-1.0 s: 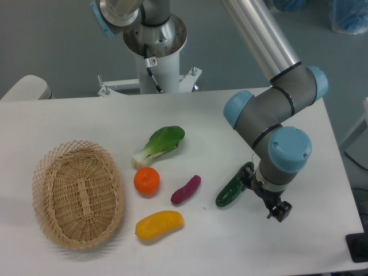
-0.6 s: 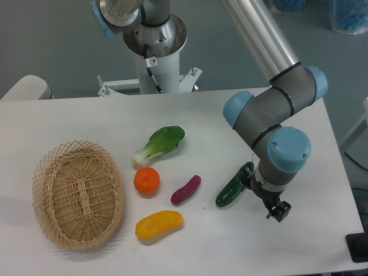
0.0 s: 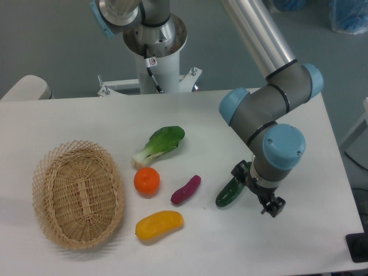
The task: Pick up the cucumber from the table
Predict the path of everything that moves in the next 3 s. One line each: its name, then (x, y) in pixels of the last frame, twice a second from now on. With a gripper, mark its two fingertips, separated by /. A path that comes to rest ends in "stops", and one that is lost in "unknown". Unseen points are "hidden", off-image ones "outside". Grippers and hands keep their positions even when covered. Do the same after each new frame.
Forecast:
dark green cucumber: (233, 187) (233, 187) (233, 187) (233, 187) (233, 187) (237, 187) (246, 188)
gripper: (264, 211)/(241, 187) (249, 196)/(228, 173) (244, 199)/(222, 177) (240, 202)/(218, 180) (235, 201)/(221, 189) (234, 198)/(230, 195) (244, 197)/(240, 193)

